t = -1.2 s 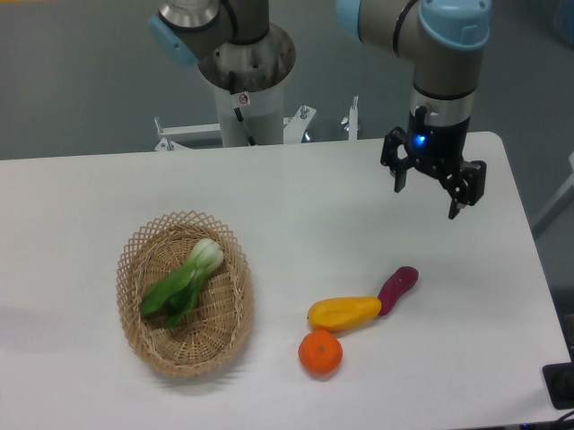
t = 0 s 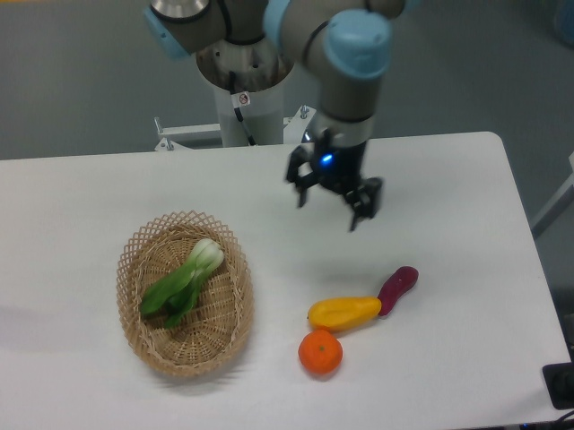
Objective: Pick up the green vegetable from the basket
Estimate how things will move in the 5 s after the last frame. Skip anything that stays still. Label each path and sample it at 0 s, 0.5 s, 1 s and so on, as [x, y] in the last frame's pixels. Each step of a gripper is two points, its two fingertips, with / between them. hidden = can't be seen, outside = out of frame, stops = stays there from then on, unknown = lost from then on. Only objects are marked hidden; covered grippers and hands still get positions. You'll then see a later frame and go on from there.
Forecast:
green bok choy: [182, 283] [182, 283] [182, 283] [182, 283] [184, 283] [189, 284] [191, 282] [234, 275] [339, 253] [405, 233] [438, 220]
gripper: [353, 223]/[305, 202] [258, 268]/[213, 244] [213, 281]/[176, 255] [208, 292]/[171, 267] [205, 293]/[169, 268] [199, 290]/[185, 281] [197, 288]/[183, 279] [234, 279]/[218, 269] [348, 261]/[330, 251] [442, 225]/[423, 215] [452, 224]/[433, 214]

